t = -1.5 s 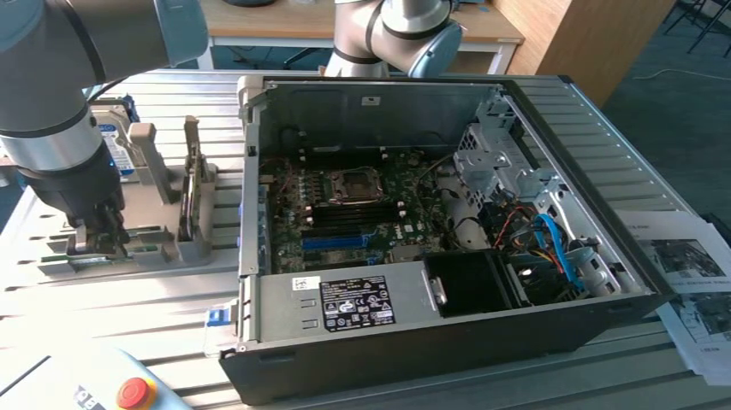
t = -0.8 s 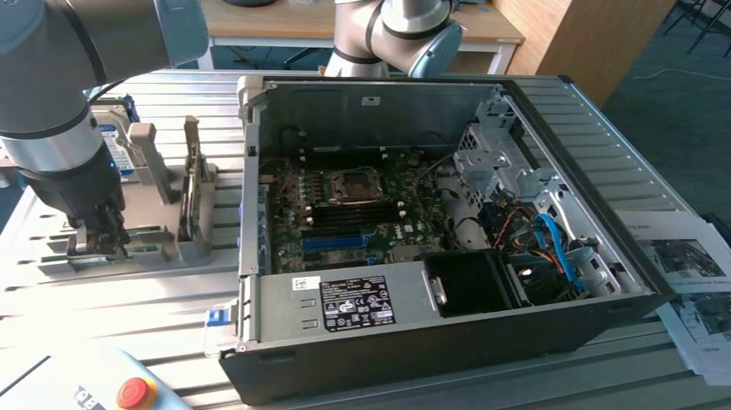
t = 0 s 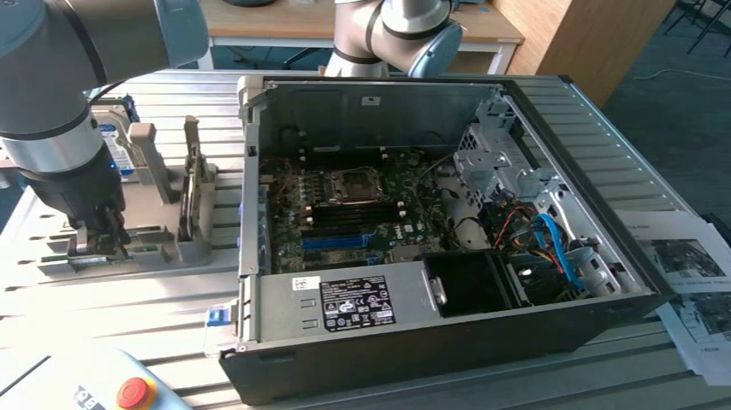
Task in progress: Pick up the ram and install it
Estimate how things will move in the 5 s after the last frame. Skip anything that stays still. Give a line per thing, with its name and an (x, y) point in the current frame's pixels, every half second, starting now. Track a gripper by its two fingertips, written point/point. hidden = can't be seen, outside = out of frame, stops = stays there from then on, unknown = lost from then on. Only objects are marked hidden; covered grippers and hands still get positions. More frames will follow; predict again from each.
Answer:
gripper: (121, 245)/(119, 257) (121, 245)/(119, 257) (121, 247)/(119, 255) (120, 250)/(120, 251) (120, 250)/(120, 251) (120, 250)/(120, 251) (120, 250)/(120, 251) (119, 249)/(119, 250) (117, 246)/(117, 247) stops

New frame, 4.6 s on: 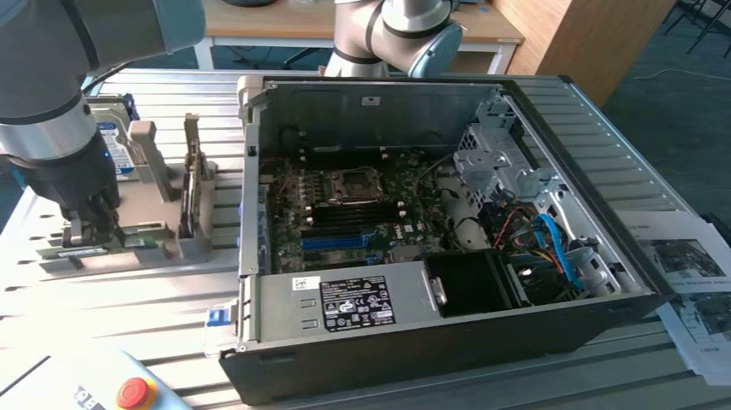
green RAM stick: (96, 247) (95, 245) (93, 243) (92, 240) (90, 238) (87, 235) (85, 231) (82, 228) (80, 224) (76, 219) (73, 214)
gripper: (116, 244)/(115, 245) (114, 241)/(114, 243) (113, 239)/(113, 241) (112, 237)/(111, 238) (110, 235)/(110, 236) (108, 232)/(108, 233) (106, 228)/(105, 229) (103, 224)/(103, 225) (101, 220)/(100, 221) (98, 215)/(97, 217) (94, 210)/(94, 212)

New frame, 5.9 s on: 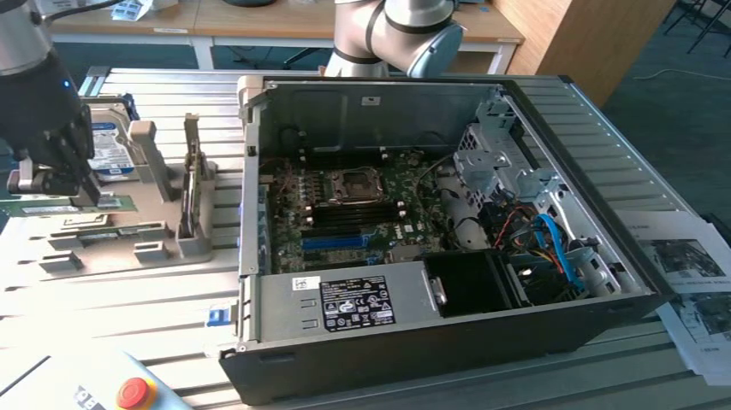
green RAM stick: (66, 205) (63, 200) (59, 194) (55, 188) (51, 181) (46, 174) (41, 167) (35, 160) (29, 151) (23, 141) (16, 131)
gripper: (88, 201)/(88, 202) (85, 196)/(84, 197) (81, 190)/(81, 192) (78, 185)/(77, 186) (74, 179)/(73, 180) (69, 172)/(69, 173) (64, 164)/(64, 166) (59, 157)/(59, 158) (54, 148)/(53, 149) (47, 138)/(46, 139) (40, 127)/(39, 128)

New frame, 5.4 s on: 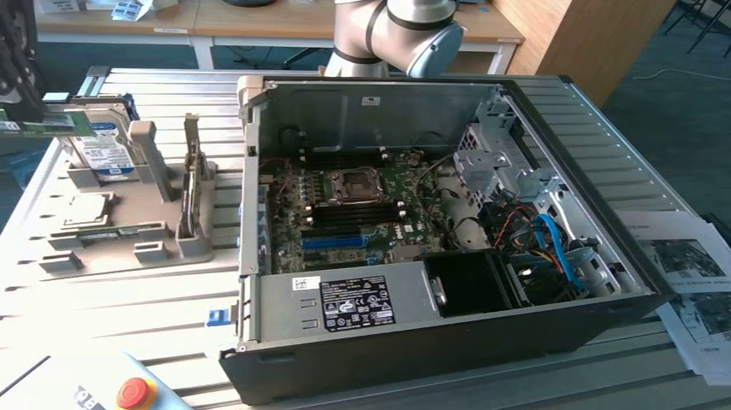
green RAM stick: (10, 123) (7, 117) (5, 112) (2, 106) (2, 102) (8, 101) (22, 102) (35, 103) (49, 104) (63, 104) (78, 104)
gripper: (34, 118)/(33, 119) (27, 107)/(26, 108) (21, 97)/(20, 98) (20, 96)/(19, 98) (23, 96)/(22, 98) (34, 96)/(33, 98) (49, 97)/(48, 98) (64, 97)/(63, 98) (78, 97)/(77, 99) (92, 98)/(91, 99) (105, 99)/(105, 100)

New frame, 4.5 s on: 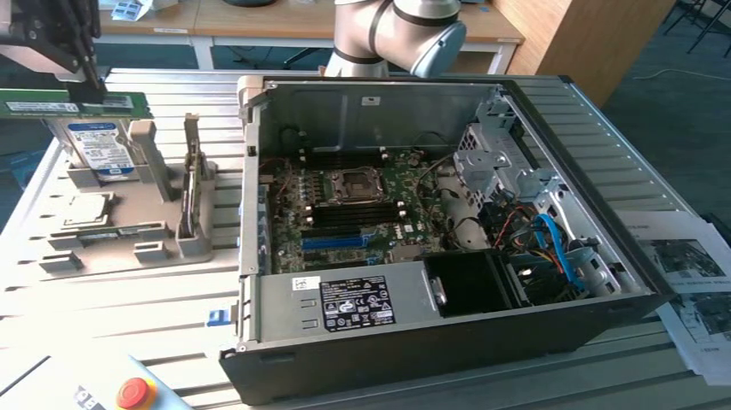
green RAM stick: (63, 104) (78, 104) (91, 105) (104, 106) (118, 106) (132, 107) (146, 108) (161, 109) (176, 110) (191, 111) (204, 111)
gripper: (92, 98)/(91, 99) (105, 99)/(105, 100) (118, 99)/(118, 100) (132, 100)/(131, 101) (145, 101)/(145, 102) (159, 101)/(159, 103) (172, 102)/(172, 103) (186, 103)/(186, 104) (201, 103)/(200, 105) (215, 104)/(214, 105) (228, 105)/(228, 106)

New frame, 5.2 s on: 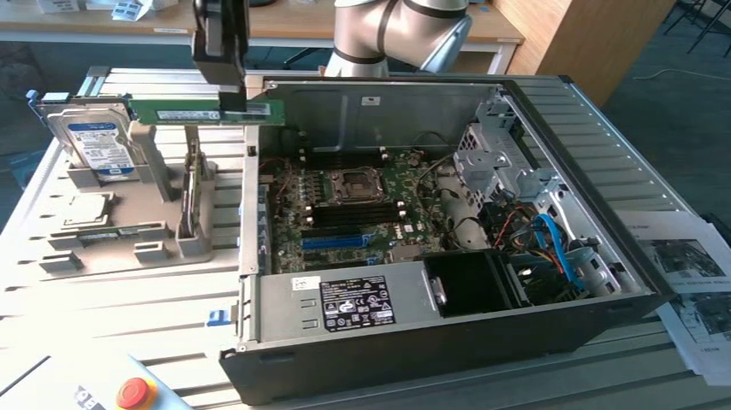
green RAM stick: (209, 112) (223, 112) (238, 113) (252, 114) (265, 115) (281, 116) (295, 116) (309, 116) (323, 117) (337, 118) (351, 118)
gripper: (234, 106)/(234, 107) (248, 106)/(248, 108) (262, 107)/(262, 108) (276, 108)/(276, 109) (290, 109)/(290, 110) (304, 109)/(304, 110) (319, 110)/(319, 111) (333, 110)/(333, 111) (348, 111)/(348, 112) (361, 111)/(362, 112) (375, 112)/(375, 113)

